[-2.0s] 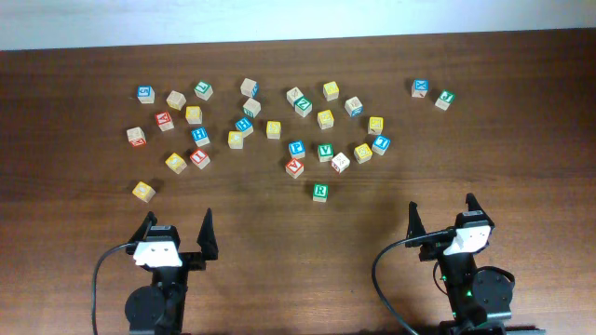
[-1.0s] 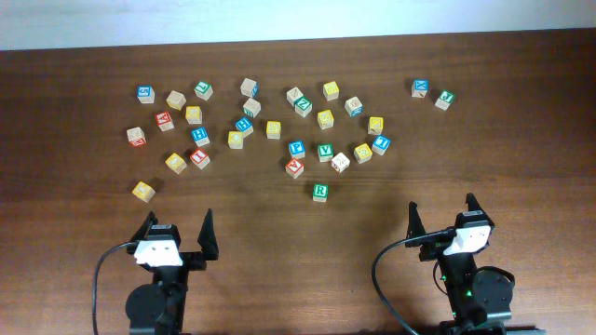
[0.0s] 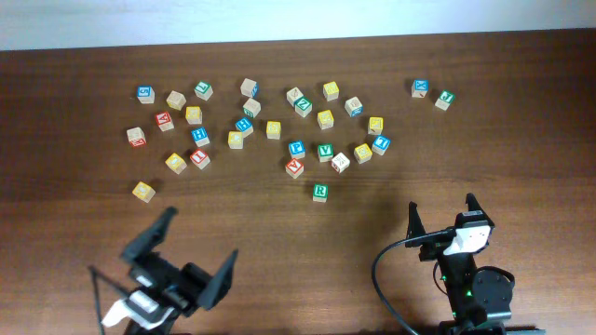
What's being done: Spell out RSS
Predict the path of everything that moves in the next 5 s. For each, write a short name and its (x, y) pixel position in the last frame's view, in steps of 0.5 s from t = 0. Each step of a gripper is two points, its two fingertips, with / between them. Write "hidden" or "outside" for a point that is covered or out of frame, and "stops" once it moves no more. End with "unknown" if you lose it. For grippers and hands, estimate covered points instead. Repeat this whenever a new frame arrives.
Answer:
green R letter block: (320, 193) (320, 193) hidden hidden hidden hidden (253, 208) stops
robot's left gripper: (183, 209)/(237, 247) (255, 160)/(294, 169) (296, 190)/(330, 194) (313, 191)/(327, 193) (295, 197)/(304, 198) (246, 212)/(254, 210) (234, 213)/(267, 211) (188, 121)/(236, 110) (159, 140)/(199, 120) (150, 162)/(188, 137) (248, 127)/(290, 118)

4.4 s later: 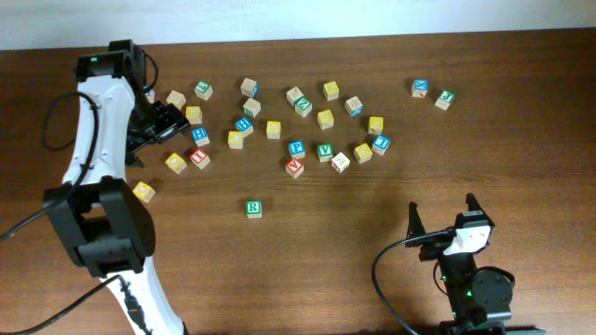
yellow S letter block: (274, 129) (274, 129) (274, 129) (274, 129) (274, 129) hidden (273, 197) hidden hidden hidden hidden
robot's left gripper: (143, 163)/(181, 138) (228, 133)/(269, 121) (280, 135)/(321, 136) (258, 121)/(284, 121) (268, 129)/(278, 130) (264, 105)/(273, 105) (243, 159)/(253, 157) (280, 203)/(288, 201) (274, 208)/(282, 207) (270, 208)/(284, 207) (265, 209)/(288, 206)

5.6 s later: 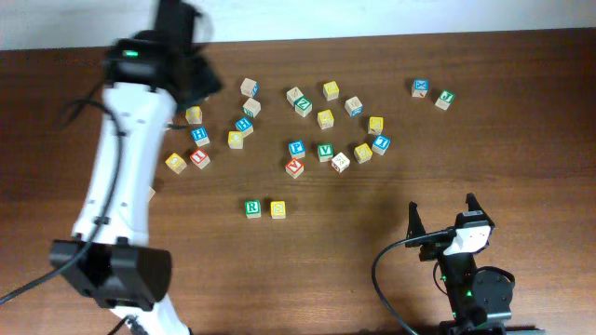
robot's left gripper: (172, 110)/(216, 84) (141, 130)/(178, 104) (234, 78)/(278, 81) (118, 158)/(156, 131) stops
robot's right gripper: (412, 204)/(460, 198) (412, 204)/(460, 198) (412, 204)/(460, 198) (391, 219)/(429, 190) (366, 99)/(397, 95) (299, 88)/(333, 109) (318, 100)/(337, 121) (318, 114)/(331, 127) (317, 123)/(331, 131) (314, 129)/(329, 133) (319, 113)/(334, 129)

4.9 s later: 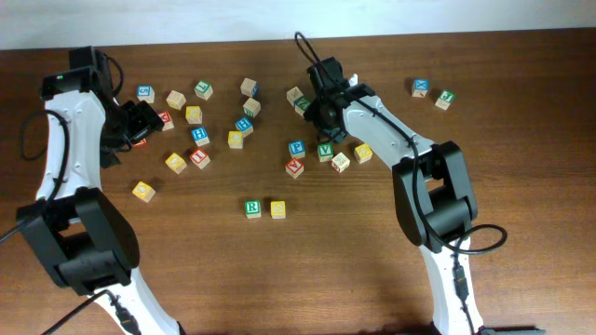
robot's left gripper: (119, 159)/(156, 131) (119, 159)/(156, 131) (119, 159)/(156, 131) (119, 159)/(156, 131) (119, 159)/(156, 131) (120, 159)/(157, 131) (120, 158)/(157, 131) (150, 173)/(186, 153) (196, 201)/(218, 196) (197, 215)/(208, 212) (236, 209)/(236, 209)
robot's right gripper: (314, 116)/(331, 130) (325, 115)/(333, 126) (325, 124)/(332, 129) (304, 195)/(313, 194) (295, 209)/(304, 208) (292, 188)/(311, 188) (453, 111)/(512, 136) (433, 121)/(489, 136) (410, 142)/(461, 157) (404, 179)/(419, 183) (320, 204)/(320, 204)

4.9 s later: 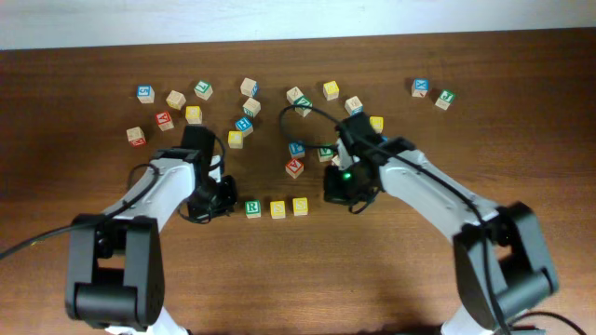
green R letter block: (253, 208) (265, 210) stops
robot's left gripper: (227, 211)/(227, 211) (249, 207)/(249, 207) (256, 210)/(256, 210) (237, 214)/(237, 214) (167, 202)/(209, 182) (160, 206)/(202, 186) (160, 206)/(202, 186) (160, 206)/(202, 186) (235, 207)/(240, 206) (249, 212)/(253, 211) (248, 212)/(255, 210)
robot's right gripper: (329, 199)/(329, 199) (312, 205)/(312, 205) (304, 207)/(304, 207) (322, 207)/(324, 207) (314, 162)/(314, 162) (293, 194)/(293, 194) (291, 200)/(291, 200) (295, 196)/(295, 196) (314, 209)/(315, 209) (302, 209)/(302, 209) (303, 210)/(303, 210)

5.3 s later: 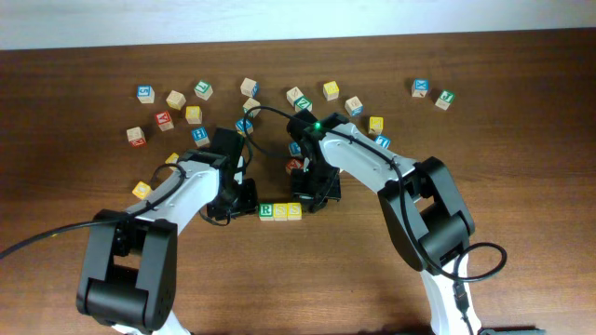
robot's left gripper: (235, 214)/(254, 210) (185, 200)/(225, 187) (176, 198)/(223, 184) (176, 198)/(223, 184) (176, 198)/(223, 184) (176, 198)/(223, 184) (176, 198)/(223, 184) (176, 198)/(223, 184) (175, 204)/(223, 190) (171, 249)/(220, 251) (152, 218)/(203, 218)
robot's right gripper: (304, 211)/(307, 211) (348, 175)/(364, 178) (389, 207)/(447, 212) (417, 171)/(473, 178) (404, 208)/(447, 200) (410, 201)/(455, 194) (413, 204)/(460, 197) stops

